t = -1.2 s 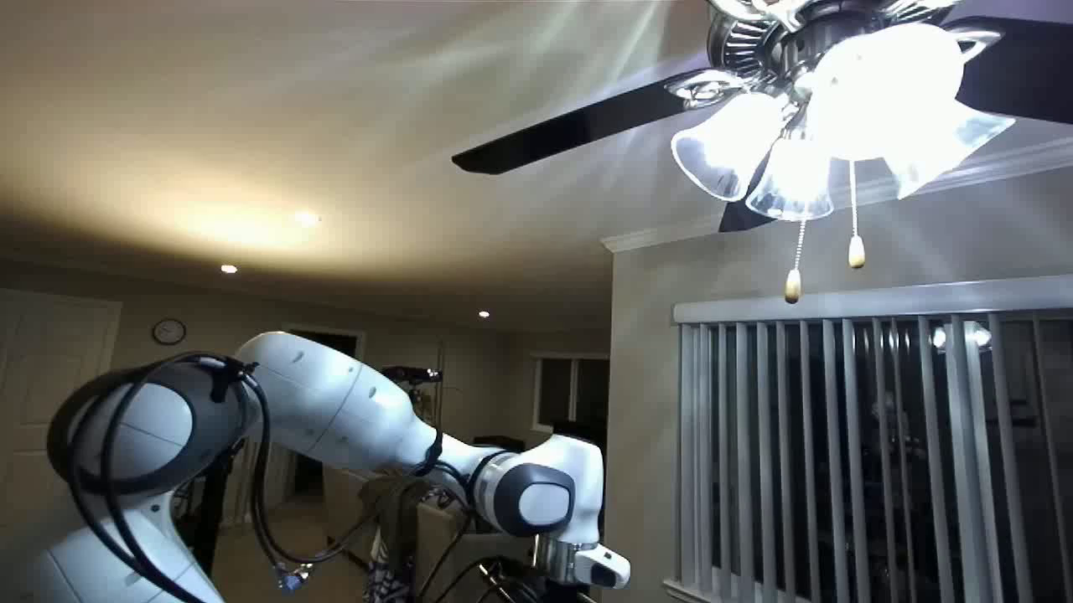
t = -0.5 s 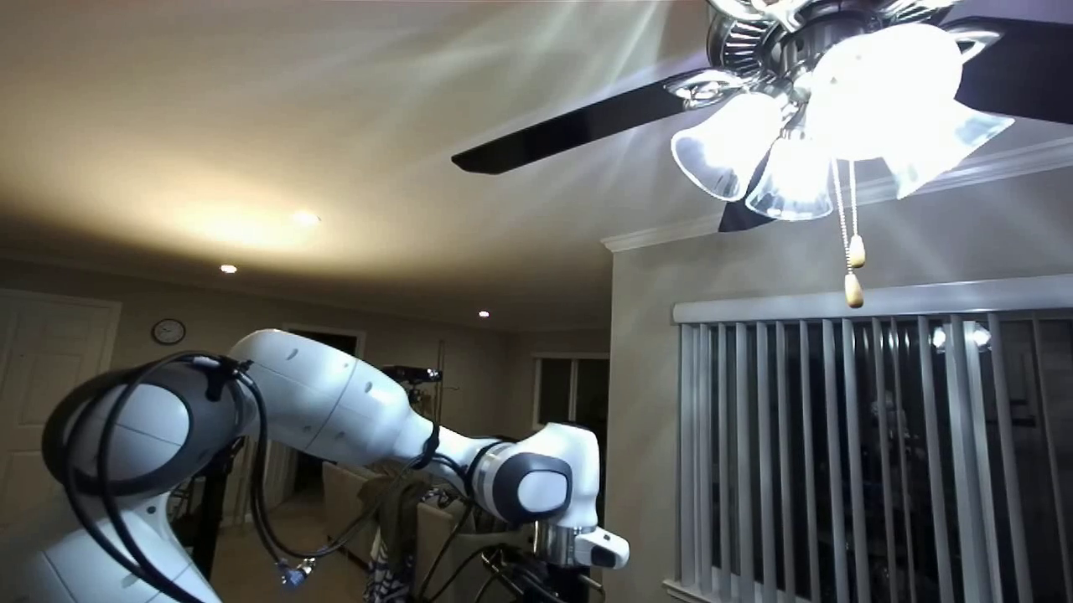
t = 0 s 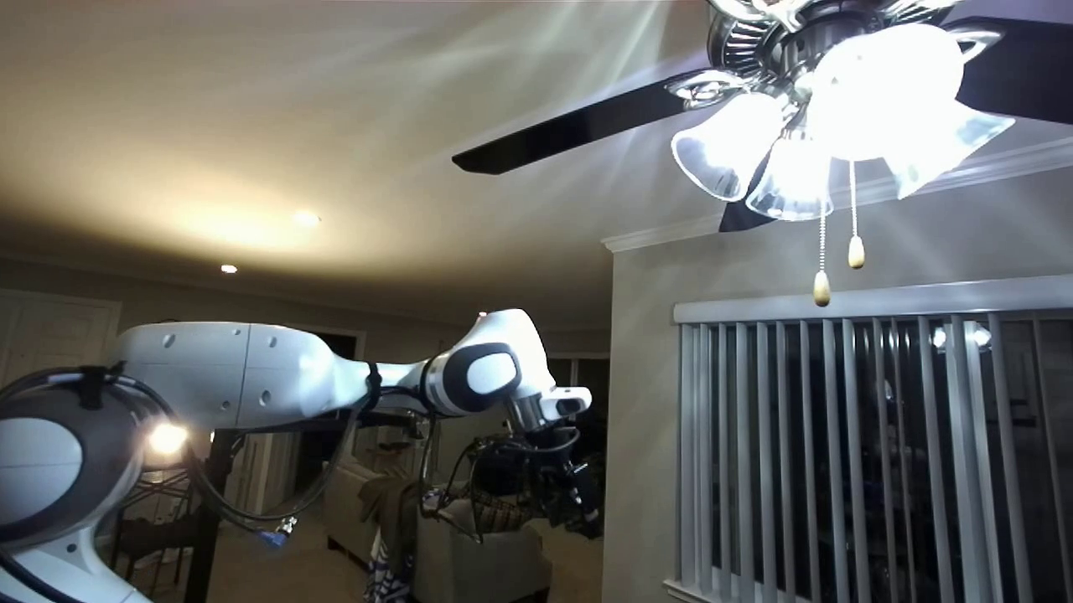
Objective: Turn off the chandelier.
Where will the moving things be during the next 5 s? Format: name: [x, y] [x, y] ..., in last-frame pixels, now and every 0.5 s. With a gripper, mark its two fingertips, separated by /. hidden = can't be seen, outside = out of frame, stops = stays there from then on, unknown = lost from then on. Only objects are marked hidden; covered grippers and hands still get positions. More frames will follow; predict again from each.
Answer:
wooden knob of long pull chain: [821, 288] [839, 289] [812, 286] [838, 289] [822, 289] [834, 290] [841, 290] [804, 288] [801, 287] [797, 286] [817, 288]
gripper: [593, 536]/[560, 525] [594, 530]/[561, 521] [607, 494]/[575, 488] [656, 366]/[631, 373] [711, 315]/[689, 327] [748, 332]/[727, 342] [780, 299]/[758, 309] [799, 282]/[776, 295] [820, 273]/[797, 290] stops

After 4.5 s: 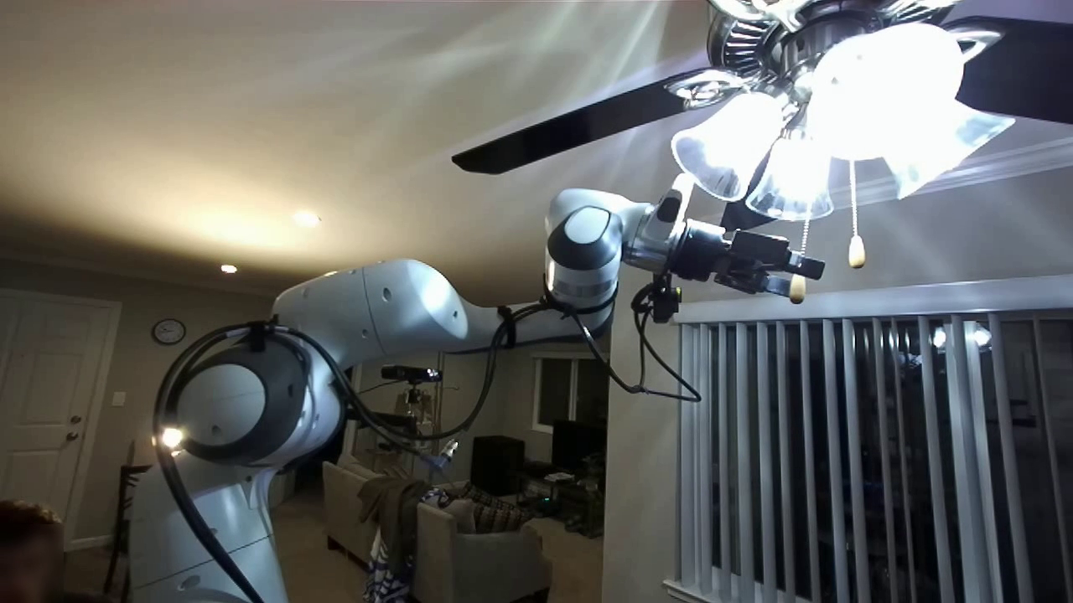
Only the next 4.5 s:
wooden knob of long pull chain: [796, 286] [818, 288] [840, 289] [836, 290] [835, 289] [854, 289] [873, 296] [884, 300] [883, 286] hidden
wooden knob of short pull chain: [857, 251] [857, 251] [857, 251] [857, 251] [857, 251] [857, 251] [857, 251] [859, 251] [861, 250] [836, 244]
gripper: [822, 272]/[799, 290] [822, 272]/[799, 290] [822, 276]/[801, 290] [830, 282]/[817, 290] [851, 286]/[837, 294] [860, 295]/[854, 297] [874, 300]/[867, 303] [903, 299]/[895, 302] [922, 317]/[897, 327] [929, 335]/[895, 350]

